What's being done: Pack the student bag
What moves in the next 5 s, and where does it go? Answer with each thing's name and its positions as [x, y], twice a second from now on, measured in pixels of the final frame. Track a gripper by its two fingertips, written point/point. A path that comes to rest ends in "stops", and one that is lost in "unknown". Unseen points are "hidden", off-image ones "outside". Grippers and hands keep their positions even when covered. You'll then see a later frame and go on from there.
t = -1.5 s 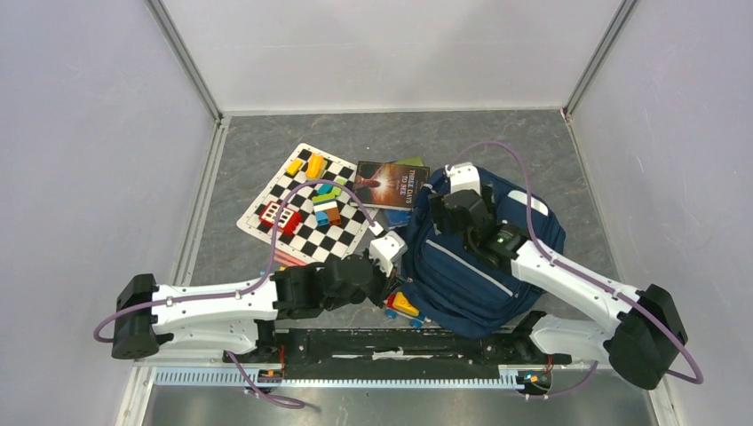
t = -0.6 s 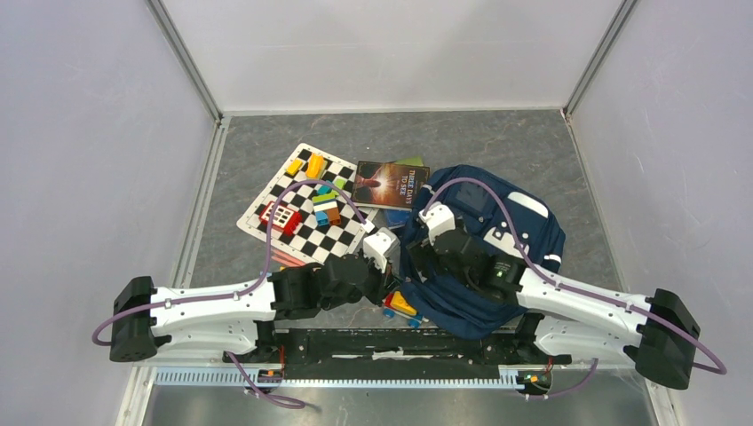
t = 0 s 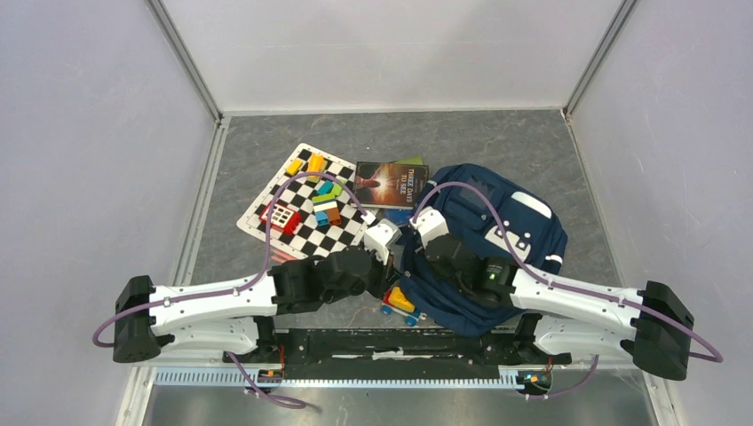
navy blue backpack: [484, 249] [483, 241] [482, 232] [481, 224] [481, 224] [486, 225] [486, 225] [489, 222] [494, 217] stops
robot's left gripper: [402, 273]/[402, 273] [409, 258]/[409, 258] [432, 283]/[432, 283] [454, 294]/[454, 294] [414, 272]/[445, 288] [397, 257]/[428, 262] [390, 257]/[421, 259] [412, 247]/[412, 247] [423, 224]/[423, 224] [420, 223]/[420, 223] [412, 211]/[412, 211]
robot's right gripper: [429, 249]/[429, 249] [433, 208]/[433, 208] [429, 201]/[429, 201] [429, 199]/[429, 199] [419, 188]/[452, 177] [438, 204]/[474, 193] [432, 257]/[461, 241] [417, 275]/[440, 255] [417, 265]/[441, 251] [422, 264]/[439, 260] [429, 278]/[450, 270]

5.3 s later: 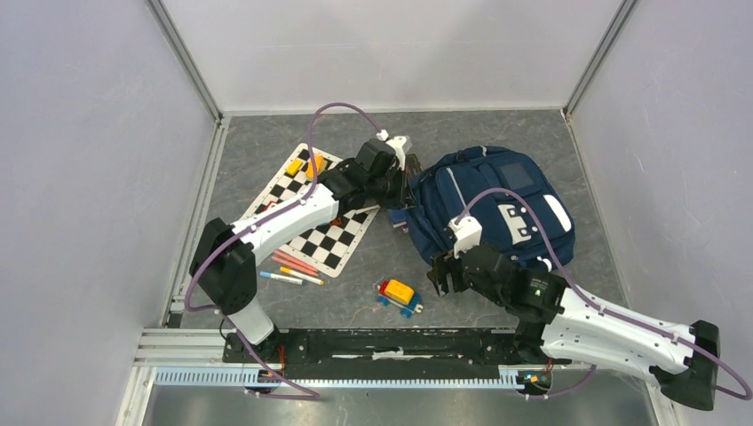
navy blue backpack: [491, 212] [489, 206] [488, 205] [489, 196] [481, 201] [474, 209] [471, 211] [470, 211] [469, 212] [469, 215] [474, 221]
robot's left gripper: [414, 203]/[414, 203] [414, 191]/[414, 191] [412, 188]/[412, 188] [412, 177]/[418, 179] [387, 159]/[415, 174] [399, 197]/[421, 213] [409, 202]/[420, 211] [419, 209]/[419, 209] [426, 242]/[426, 242] [448, 274]/[448, 274] [474, 287]/[474, 287]
robot's right gripper: [428, 273]/[453, 259] [432, 254]/[454, 239] [445, 250]/[466, 236] [460, 231]/[460, 231] [451, 216]/[451, 216] [435, 206]/[435, 206] [431, 207]/[431, 207] [432, 206]/[432, 206] [431, 207]/[431, 207] [429, 211]/[429, 211] [435, 212]/[435, 212]

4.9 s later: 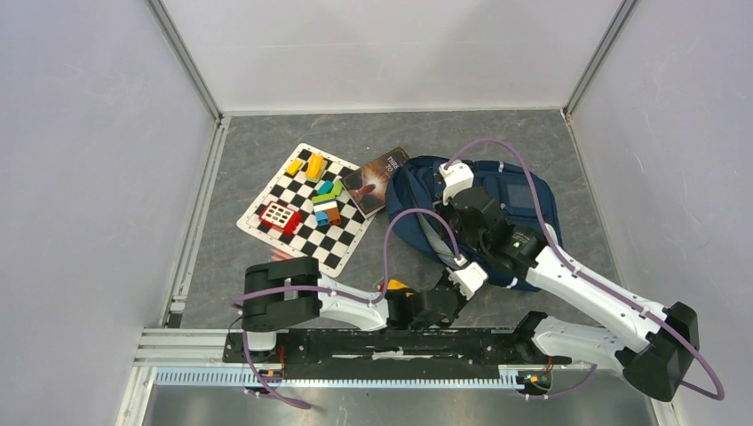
navy blue backpack: [473, 221] [485, 218] [499, 218] [506, 222] [506, 223] [507, 224] [507, 224] [513, 224] stops
robot's left gripper: [474, 287]/[474, 287] [452, 277]/[478, 305] [408, 232]/[439, 242] [440, 213]/[466, 212] [441, 213]/[464, 210] [464, 211]/[464, 211] [472, 216]/[472, 216] [418, 195]/[447, 205] [356, 185]/[383, 204] [358, 197]/[378, 219] [364, 197]/[379, 215]
robot's right gripper: [434, 213]/[434, 213] [450, 207]/[450, 207] [479, 220]/[479, 220] [475, 231]/[475, 231] [470, 237]/[470, 237] [449, 243]/[474, 228] [464, 225]/[481, 219] [510, 211]/[510, 211] [518, 209]/[518, 209] stops

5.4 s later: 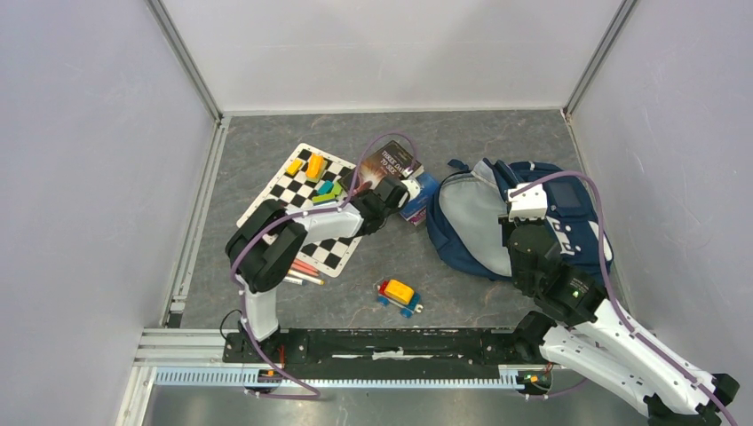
dark book with orange glow cover: [382, 173] [413, 182] [450, 195] [460, 217] [485, 225] [506, 232] stops
robot's left gripper: [370, 203]/[372, 205] [370, 189]/[370, 189] [415, 224]/[415, 224] [420, 240]/[420, 240] [470, 233]/[470, 233] [484, 235]/[488, 245] [463, 223]/[479, 252] [395, 204]/[426, 221] [375, 210]/[401, 198] [390, 209]/[406, 198] [398, 204]/[403, 201]

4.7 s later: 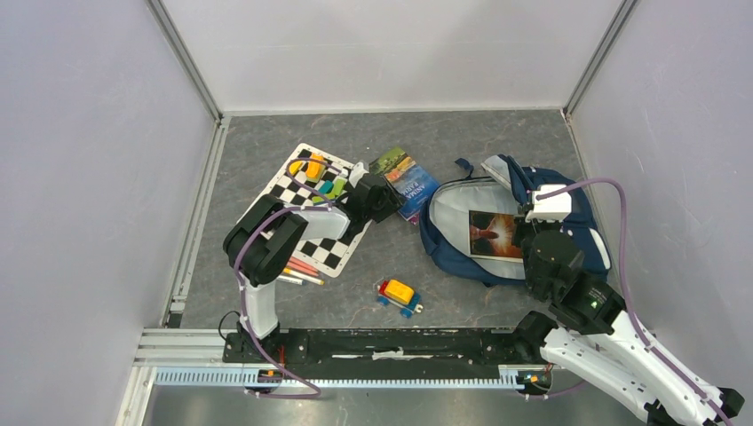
blue and green Animal Farm book: [400, 184] [393, 184] [387, 184] [402, 196] [420, 209] [440, 203] [452, 223] [464, 238] [481, 238] [499, 237] [502, 237]
robot's left gripper: [393, 208]/[405, 199] [400, 200]/[400, 199] [383, 202]/[383, 202] [374, 209]/[374, 209] [415, 233]/[415, 233] [427, 225]/[427, 225] [439, 243]/[439, 243] [465, 254]/[465, 254] [502, 249]/[502, 249] [479, 247]/[503, 248] [431, 217]/[461, 219]

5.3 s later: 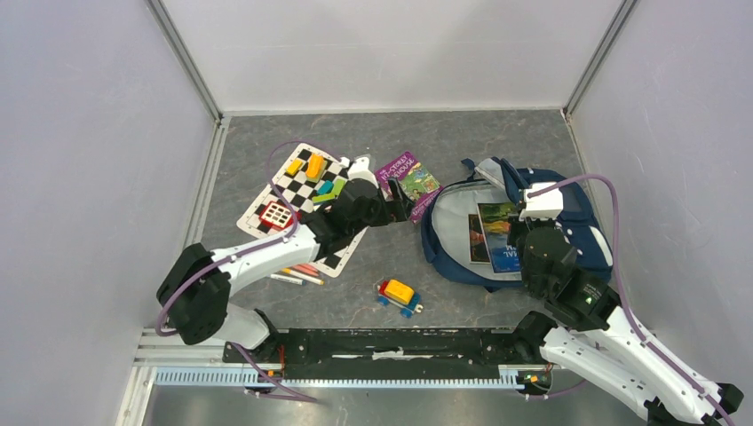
navy blue backpack: [518, 224] [518, 229] [518, 235] [518, 239] stops
purple Treehouse book: [409, 187] [409, 187] [410, 187] [410, 187] [411, 187] [411, 189] [409, 191] [405, 175] [393, 184] [378, 215] [358, 235]
robot's left gripper: [384, 208]/[413, 204] [366, 200]/[393, 191] [370, 194]/[396, 184] [372, 194]/[398, 183] [377, 201]/[400, 192] [391, 199]/[407, 192] [391, 200]/[404, 195] [372, 171]/[400, 163] [359, 183]/[382, 180] [365, 214]/[370, 213] [345, 233]/[350, 231]
robot's right gripper: [518, 204]/[518, 204] [515, 209]/[515, 209] [467, 206]/[505, 197] [422, 187]/[449, 172] [417, 171]/[436, 160] [411, 182]/[423, 175] [420, 181]/[422, 181] [417, 168]/[417, 168] [419, 164]/[419, 164] [396, 204]/[396, 204] [416, 230]/[442, 216]

